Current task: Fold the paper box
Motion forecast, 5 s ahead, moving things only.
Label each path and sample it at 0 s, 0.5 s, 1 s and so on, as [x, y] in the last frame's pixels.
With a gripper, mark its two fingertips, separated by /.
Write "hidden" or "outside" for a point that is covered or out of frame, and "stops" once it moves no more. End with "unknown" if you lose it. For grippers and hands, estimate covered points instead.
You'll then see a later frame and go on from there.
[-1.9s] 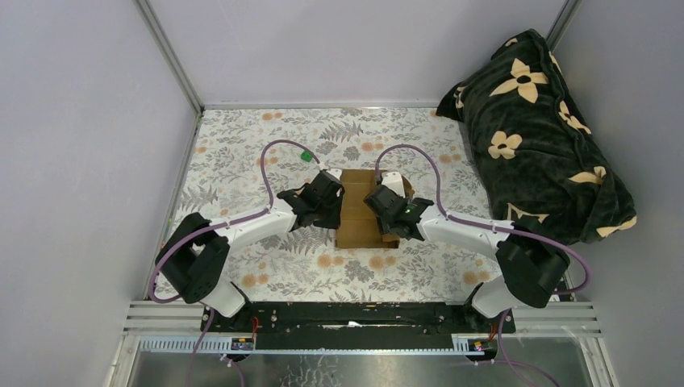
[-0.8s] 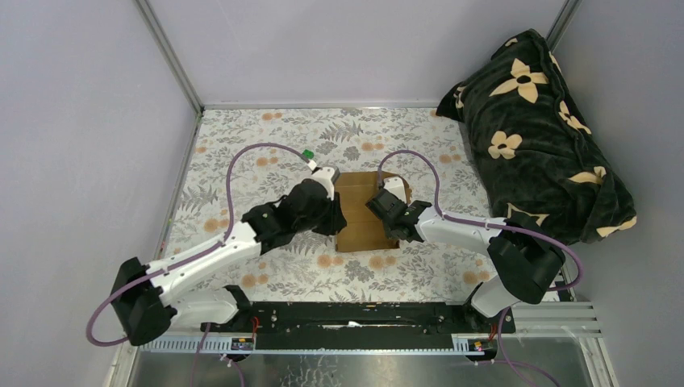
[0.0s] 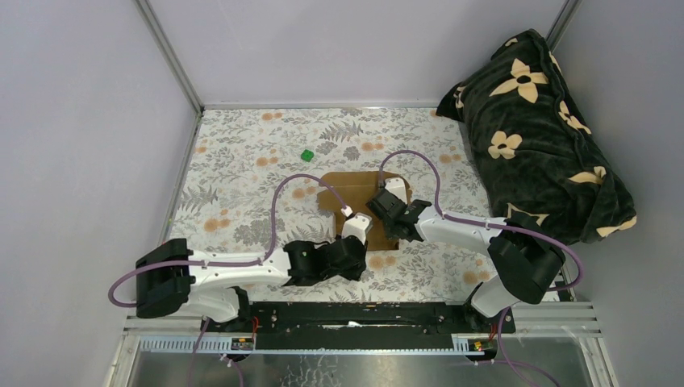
brown cardboard box: [366, 211] [366, 209] [366, 208] [366, 206] [370, 202] [373, 200] [374, 198] [373, 196] [376, 193] [381, 193] [384, 195]
robot's left gripper: [361, 265]/[365, 266] [364, 259]/[367, 261] [364, 252]/[368, 253] [364, 245]/[368, 246] [366, 238]/[371, 240] [368, 236]/[373, 237] [370, 234]/[375, 235] [369, 230]/[375, 231] [364, 223]/[370, 224] [360, 227]/[366, 228] [365, 233]/[371, 234]
robot's right gripper: [394, 229]/[398, 229] [392, 231]/[396, 230] [392, 231]/[396, 230] [394, 231]/[395, 231] [397, 228]/[397, 228] [398, 228]/[398, 228] [398, 227]/[398, 227] [397, 226]/[397, 226] [392, 231]/[392, 231] [383, 237]/[392, 235] [381, 239]/[396, 237]

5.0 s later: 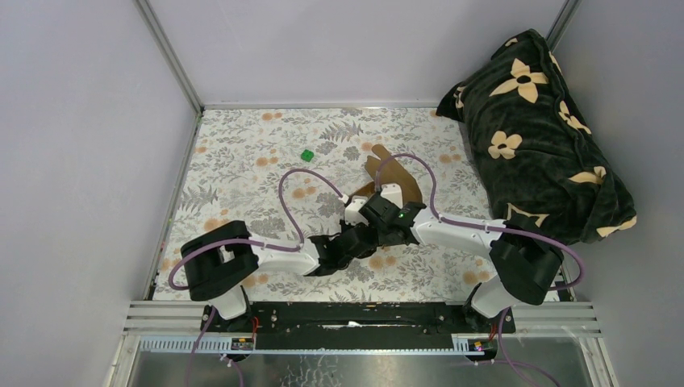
brown cardboard box: [384, 195] [386, 194] [387, 193] [388, 193] [388, 193] [387, 192] [386, 191] [384, 191] [383, 190] [377, 193] [369, 197]
robot's left gripper: [365, 233]/[372, 234] [374, 241]/[380, 242] [381, 242]/[388, 243] [385, 243]/[390, 243] [388, 241]/[392, 241] [392, 237]/[396, 237] [392, 235]/[397, 235] [392, 233]/[396, 234] [391, 230]/[396, 229] [390, 237]/[396, 237] [384, 240]/[390, 241]
robot's right gripper: [381, 239]/[397, 237] [386, 230]/[404, 230] [391, 229]/[405, 230] [394, 231]/[407, 231] [398, 230]/[408, 231] [400, 229]/[406, 229] [401, 228]/[405, 229] [400, 228]/[404, 228] [399, 226]/[403, 226] [404, 226]/[410, 226] [399, 225]/[399, 225]

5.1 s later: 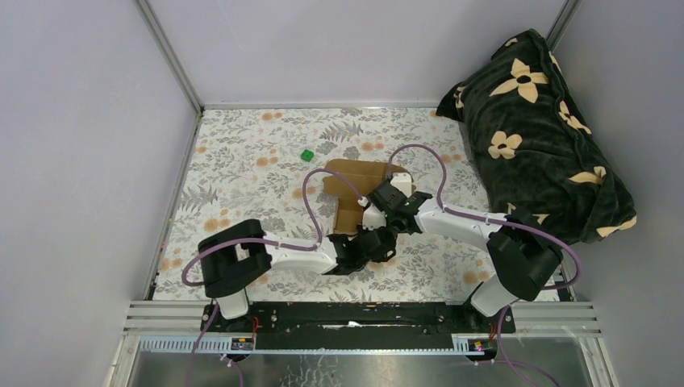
brown cardboard box: [367, 198] [363, 202] [374, 212] [376, 222] [372, 227] [370, 225] [370, 225] [370, 225] [372, 222] [375, 216] [379, 213]
robot's left gripper: [381, 243]/[387, 244] [361, 215]/[370, 215] [325, 209]/[335, 208] [326, 214]/[335, 213] stops
robot's right gripper: [397, 226]/[397, 226] [401, 230]/[401, 230] [408, 237]/[408, 237] [408, 245]/[410, 244] [409, 243]/[415, 241] [402, 241]/[409, 239] [401, 237]/[412, 235] [399, 234]/[405, 233] [402, 237]/[405, 237] [407, 234]/[408, 234] [410, 231]/[411, 231]

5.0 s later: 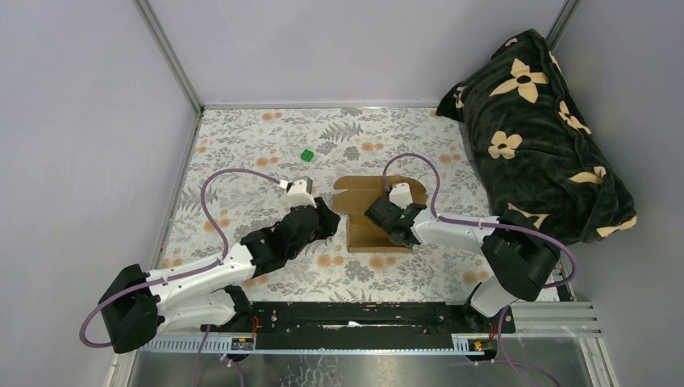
robot's left gripper: [330, 217]/[338, 216] [330, 217]/[338, 216] [325, 214]/[336, 213] [298, 153]/[325, 143] [293, 148]/[318, 144] [294, 151]/[317, 149] [297, 152]/[318, 151] [299, 154]/[311, 153] [294, 174]/[302, 173] [322, 195]/[332, 195] [362, 231]/[372, 233]
robot's right gripper: [410, 231]/[411, 231] [404, 232]/[417, 230] [404, 218]/[421, 218] [401, 188]/[432, 188] [395, 194]/[426, 192] [389, 199]/[419, 196] [390, 200]/[418, 198] [390, 203]/[418, 200] [392, 201]/[420, 198] [407, 193]/[438, 192] [412, 195]/[443, 196]

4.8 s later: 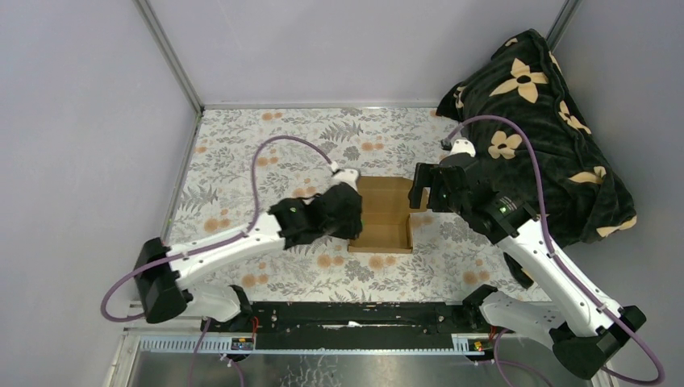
brown cardboard box: [379, 213] [379, 213] [379, 213] [379, 213] [379, 213] [378, 211] [368, 201] [355, 187] stops
small green block: hidden hidden [372, 233] [372, 233] [372, 233] [370, 232] [360, 222] [348, 207] stops
robot's left gripper: [349, 225]/[359, 227] [370, 227]/[387, 231] [368, 216]/[389, 220] [337, 229]/[357, 231] [330, 248]/[343, 249] [339, 251]/[351, 251] [331, 241]/[344, 239] [319, 225]/[333, 223] [305, 192]/[328, 191] [284, 154]/[313, 157] [295, 159]/[317, 168]
robot's right gripper: [411, 194]/[442, 195] [415, 199]/[445, 201] [421, 201]/[451, 205] [431, 221]/[460, 229] [424, 231]/[448, 240] [412, 231]/[433, 239] [401, 219]/[421, 226] [387, 199]/[407, 205] [393, 193]/[417, 190] [388, 166]/[405, 156] [389, 164]/[400, 155]

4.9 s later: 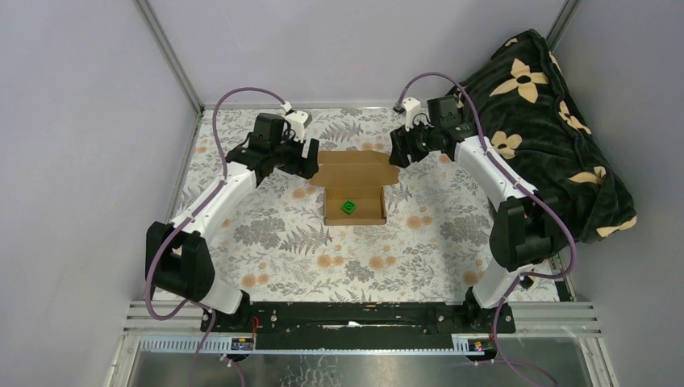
robot's left gripper: [294, 159]/[316, 167] [298, 161]/[318, 170] [299, 166]/[316, 174] [306, 165]/[319, 172] [309, 166]/[319, 171] [312, 166]/[318, 168] [314, 166]/[316, 168] [319, 169]/[319, 169] [324, 173]/[324, 173] [325, 183]/[325, 183] [331, 188]/[331, 188]
robot's right gripper: [390, 161]/[402, 152] [387, 166]/[396, 159] [386, 169]/[393, 164] [385, 170]/[390, 165] [386, 170]/[393, 165] [387, 170]/[392, 166] [385, 172]/[386, 171] [382, 175]/[383, 174] [385, 178]/[385, 177] [384, 176]/[386, 175] [390, 182]/[393, 180]

